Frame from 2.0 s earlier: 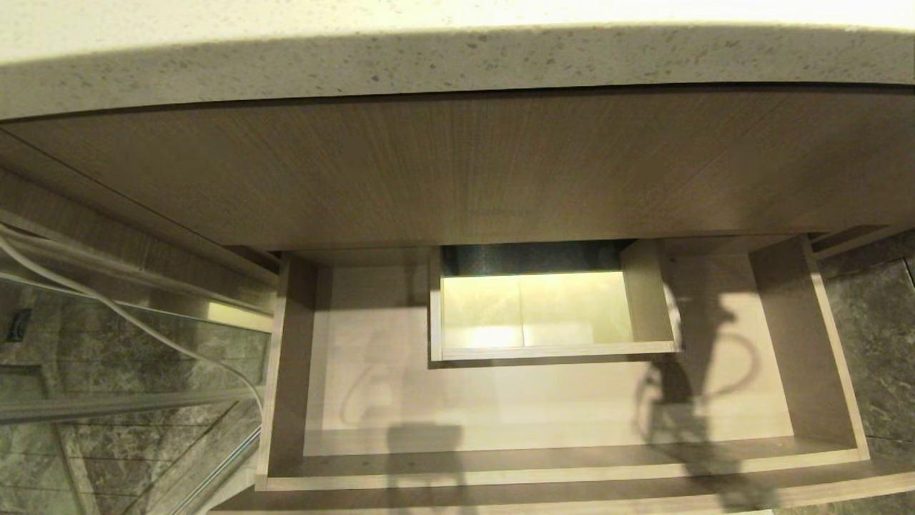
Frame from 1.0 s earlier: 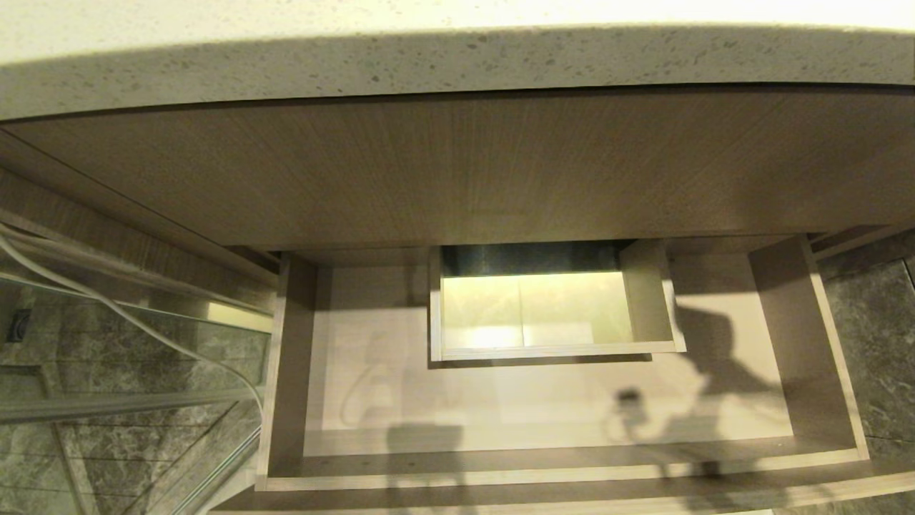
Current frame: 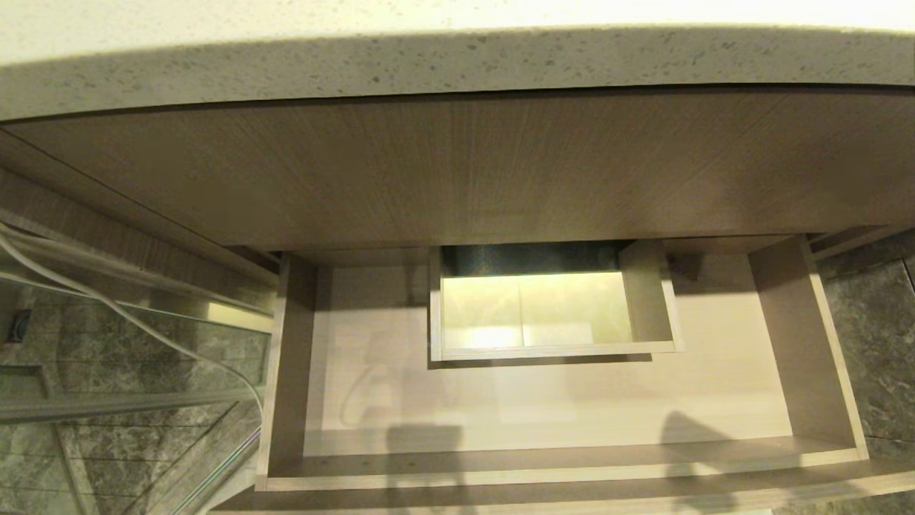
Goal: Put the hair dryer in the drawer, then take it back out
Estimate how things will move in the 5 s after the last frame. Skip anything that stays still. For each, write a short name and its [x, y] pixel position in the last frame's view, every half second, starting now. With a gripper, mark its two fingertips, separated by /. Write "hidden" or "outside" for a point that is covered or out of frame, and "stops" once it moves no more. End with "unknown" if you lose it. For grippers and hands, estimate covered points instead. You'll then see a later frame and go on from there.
white hair dryer with cord: hidden hidden hidden [912, 470] [904, 392] [879, 389] [854, 386] [842, 394] [840, 404] [832, 411] [818, 421]

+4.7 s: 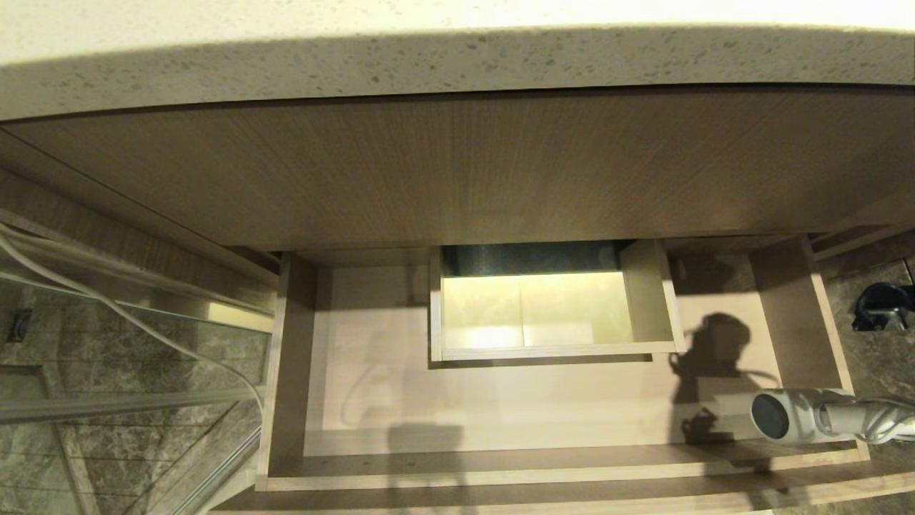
white hair dryer with cord: [826, 418] [812, 424] [793, 411] [776, 396] [765, 390] [757, 391] [753, 413] stops
robot's right gripper: outside [901, 419]/[903, 414] [871, 415]/[873, 411] [828, 390]/[830, 386] [813, 383]/[815, 379] [806, 381]/[808, 378] [797, 390]/[808, 368] [794, 390]/[811, 356] [802, 393]/[820, 354] [809, 399]/[829, 357] [854, 420]/[881, 377]

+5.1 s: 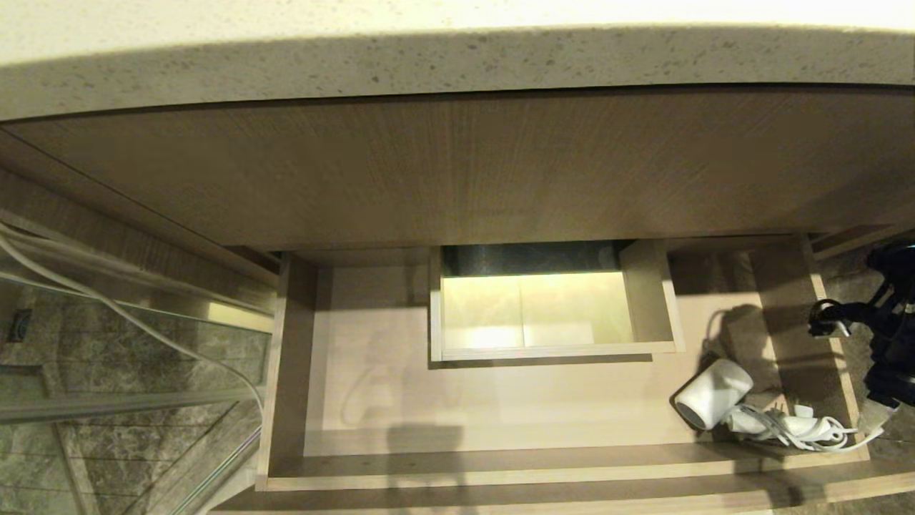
white hair dryer with cord: [752, 411] [752, 411] [752, 411] [751, 411] [750, 411] [737, 409] [726, 407] stops
robot's right gripper: [866, 426]/[894, 383] [889, 446]/outside [887, 460]/outside [867, 453]/[904, 420] [860, 449]/[891, 423] [869, 437]/[878, 429] [852, 415]/[853, 414] [831, 400]/[832, 399] [840, 400]/[841, 399] [861, 396]/[862, 394] [909, 392]/[910, 391]

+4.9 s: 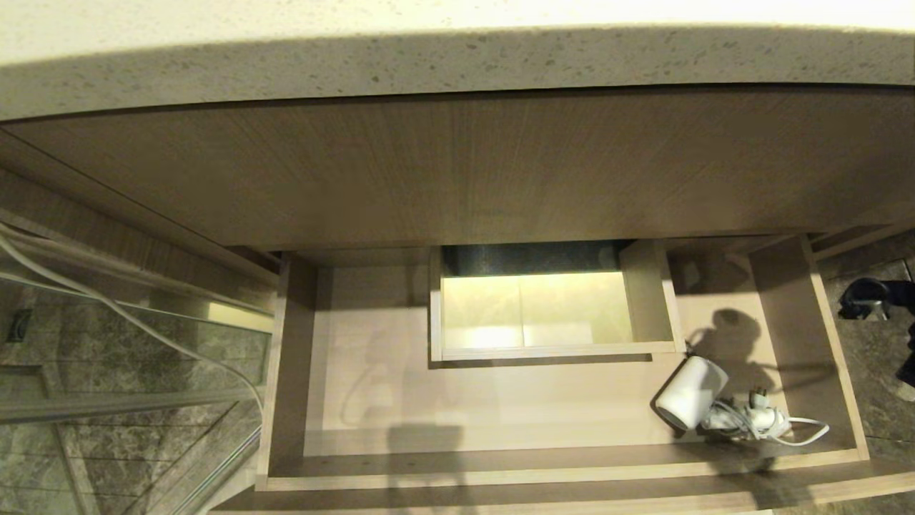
robot's right gripper: [904, 390]/[905, 388] outside outside outside outside outside outside outside outside outside outside

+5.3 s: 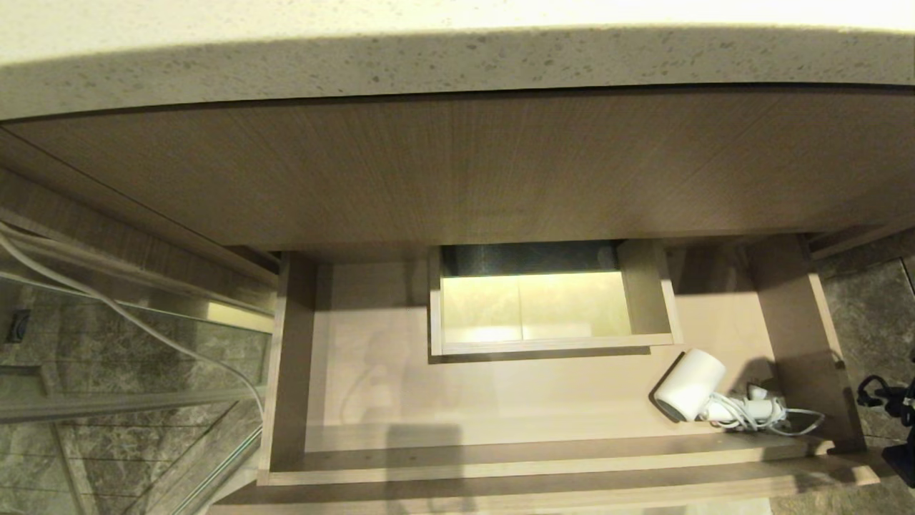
white hair dryer with cord: [719, 399] [716, 387] [711, 370] [703, 339] [698, 310] [693, 289] [688, 280] hidden hidden hidden hidden
wooden drawer: [556, 366] [555, 355] [553, 341] [551, 315] [549, 293] [547, 278] [546, 270] [545, 261] [544, 252] [543, 247] [542, 245]
robot's right gripper: outside [911, 468]/[913, 468] [898, 442]/[900, 441] [890, 404]/[892, 404] [879, 361]/[881, 361] [883, 330]/[886, 330] [880, 308]/[882, 308] [875, 285]/[877, 285] [878, 273]/[880, 272] [885, 280]/[888, 280] [887, 293]/[889, 292]

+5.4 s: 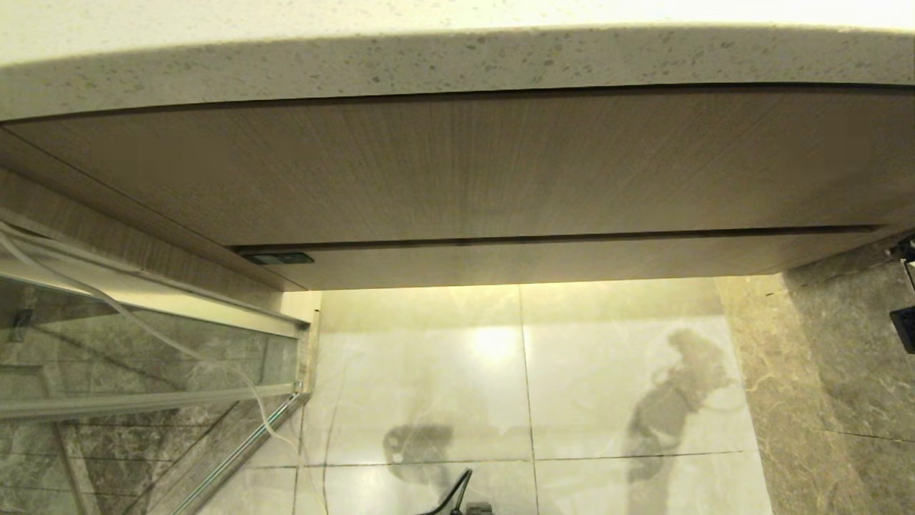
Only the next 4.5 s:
robot's right gripper: [895, 317]/[898, 316] [884, 318]/[886, 318] [846, 342]/[849, 341] [819, 365]/[820, 363] [777, 343]/[777, 340] [725, 333]/[725, 330] [696, 306]/[696, 304] [674, 287]/[674, 284] [655, 303]/[656, 260] [654, 312]/[656, 253]

